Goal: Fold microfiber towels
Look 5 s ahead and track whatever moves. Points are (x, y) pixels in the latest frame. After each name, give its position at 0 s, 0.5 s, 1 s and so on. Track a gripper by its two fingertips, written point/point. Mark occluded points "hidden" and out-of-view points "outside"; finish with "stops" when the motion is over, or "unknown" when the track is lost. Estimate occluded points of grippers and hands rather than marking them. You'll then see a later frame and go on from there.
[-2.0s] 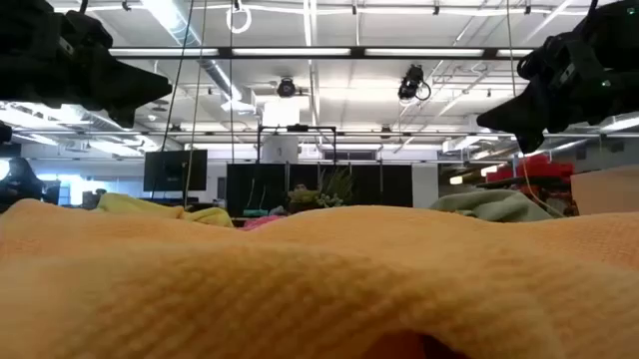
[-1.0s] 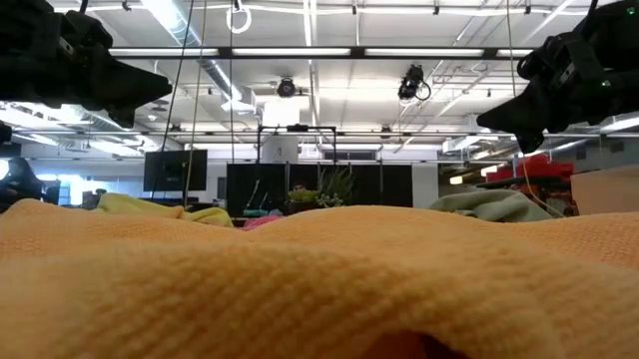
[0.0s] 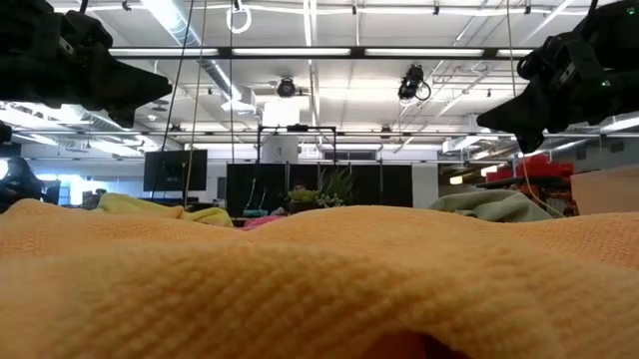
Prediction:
pink microfiber towel: (312, 224) (312, 224) (312, 224) (312, 224) (312, 224) (312, 224) (313, 224) (314, 223) (323, 217) (356, 192) (373, 185)
robot's left gripper: (172, 92)/(168, 86) (172, 92)/(168, 86) (173, 84)/(169, 77) (189, 89)/(188, 87) (223, 131)/(223, 131) (228, 146)/(229, 146) (228, 146)/(229, 146) (228, 146)/(229, 146) (228, 147)/(229, 146) (228, 155)/(229, 154) (242, 179)/(243, 176)
robot's right gripper: (477, 123)/(477, 124) (477, 123)/(477, 124) (477, 123)/(477, 124) (473, 105)/(472, 106) (426, 109)/(426, 110) (376, 173)/(385, 178) (382, 218)/(401, 221) (387, 233)/(401, 234) (370, 185)/(370, 185) (393, 121)/(393, 121) (407, 108)/(407, 109)

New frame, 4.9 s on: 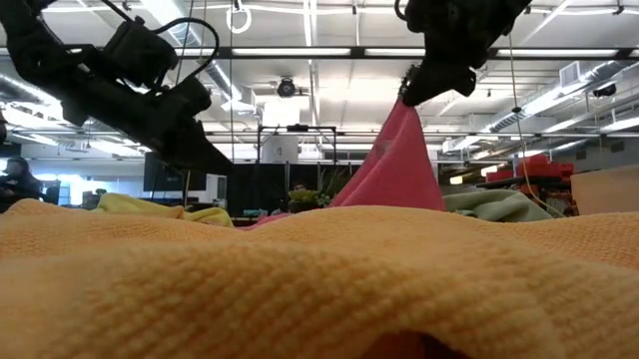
pink microfiber towel: (373, 184) (373, 185) (376, 188) (376, 188) (365, 177) (335, 149) (306, 124) (286, 146) (285, 200) (286, 206) (276, 213)
robot's left gripper: (236, 175)/(236, 173) (262, 215)/(255, 210) (275, 212)/(259, 222) (267, 219)/(258, 225) (263, 219)/(263, 220) (264, 79)/(263, 79) (224, 31)/(224, 31) outside (202, 168)/(201, 169) (157, 149)/(157, 149) (108, 152)/(106, 152)
robot's right gripper: (407, 106)/(407, 106) (407, 110)/(407, 110) (413, 121)/(413, 121) (412, 120)/(412, 120) (411, 119)/(411, 119) (391, 43)/(391, 43) (386, 9)/(386, 9) (387, 9)/(387, 9) (384, 162)/(384, 162) (412, 168)/(412, 168) (452, 205)/(452, 205)

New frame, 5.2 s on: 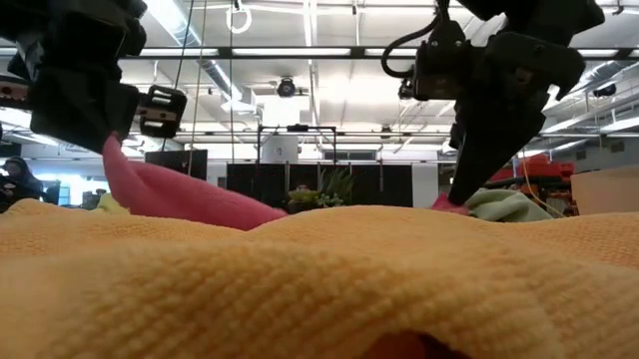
pink microfiber towel: (272, 216) (282, 224) (292, 232) hidden hidden hidden hidden hidden hidden hidden hidden
robot's left gripper: (115, 153)/(109, 153) (155, 154)/(125, 152) (184, 200)/(182, 199) (216, 215)/(214, 215) (241, 206)/(240, 206) (228, 241)/(226, 241) (254, 212)/(251, 212) (240, 249)/(239, 249) (291, 187)/(289, 187) (244, 230)/(228, 229) (249, 225)/(237, 225)
robot's right gripper: (454, 204)/(454, 204) (473, 197)/(472, 202) (416, 226)/(416, 227) (394, 232)/(394, 232) (365, 198)/(365, 198) (383, 236)/(383, 236) (375, 189)/(376, 189) (355, 198)/(355, 198) (365, 205)/(367, 208) (361, 199)/(365, 203) (360, 217)/(380, 232)

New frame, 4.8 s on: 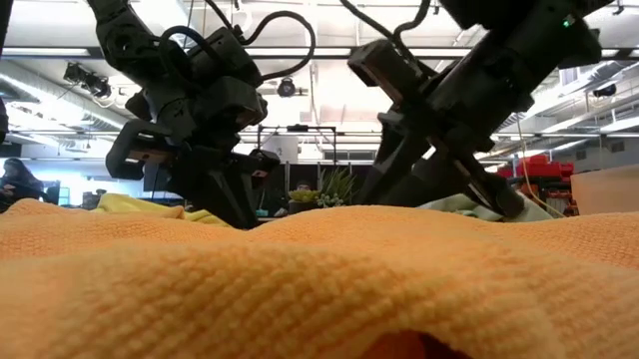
robot's left gripper: (249, 225)/(237, 225) (248, 225)/(236, 226) (248, 225)/(237, 226) (247, 226)/(237, 226) (248, 225)/(239, 225) (246, 226)/(238, 226) (246, 226)/(238, 226) (246, 226)/(238, 226) (251, 223)/(244, 224) (255, 220)/(249, 220) (270, 193)/(265, 194)
robot's right gripper: (358, 207)/(373, 220) (341, 240)/(361, 256) (355, 225)/(375, 241) (352, 229)/(372, 245) (350, 221)/(369, 237) (353, 237)/(365, 246) (354, 224)/(354, 225) (369, 199)/(370, 200) (380, 179)/(380, 179) (408, 202)/(408, 202) (417, 210)/(417, 210)

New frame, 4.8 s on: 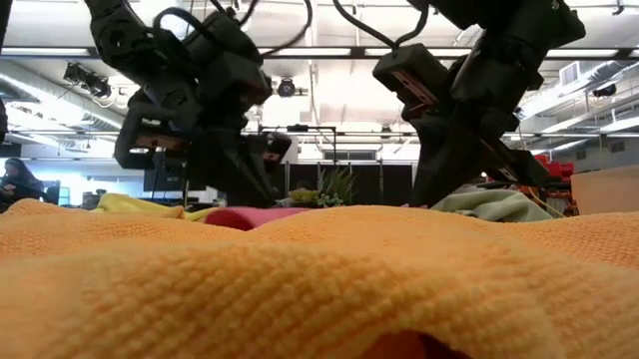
robot's left gripper: (268, 201)/(262, 202) (272, 238)/(270, 238) (267, 254)/(265, 255) (266, 255)/(265, 255) (269, 254)/(266, 254) stops
robot's right gripper: (417, 210)/(417, 210) (418, 214)/(418, 214) (418, 235)/(427, 239) (404, 215)/(415, 219) (409, 224)/(427, 229) (391, 229)/(409, 237) (395, 228)/(400, 230) (395, 228)/(399, 229) (390, 226)/(405, 231) (399, 190)/(400, 191) (396, 198)/(396, 198)

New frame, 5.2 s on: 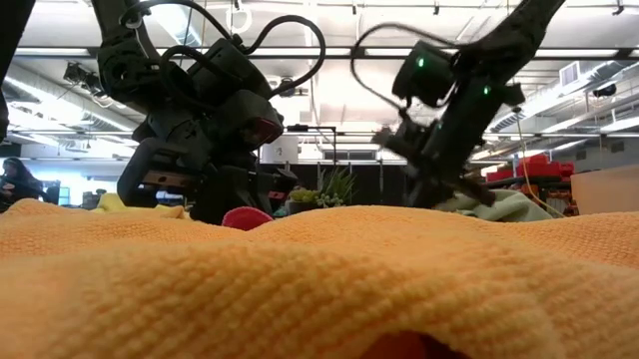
robot's left gripper: (273, 251)/(270, 251) (267, 256)/(264, 257) (312, 186)/(310, 187) (309, 224)/(309, 224) (303, 238)/(302, 239) (300, 217)/(300, 217) (269, 240)/(268, 240) (266, 231)/(265, 231) (306, 237)/(306, 236) (287, 256)/(286, 256) (296, 201)/(291, 198)
robot's right gripper: (403, 227)/(403, 227) (399, 238)/(399, 238) (373, 189)/(373, 189) (406, 223)/(406, 223) (420, 263)/(420, 263) (398, 201)/(398, 201) (386, 223)/(386, 223) (410, 248)/(410, 248) (417, 257)/(417, 257) (421, 257)/(421, 257) (426, 188)/(423, 190)

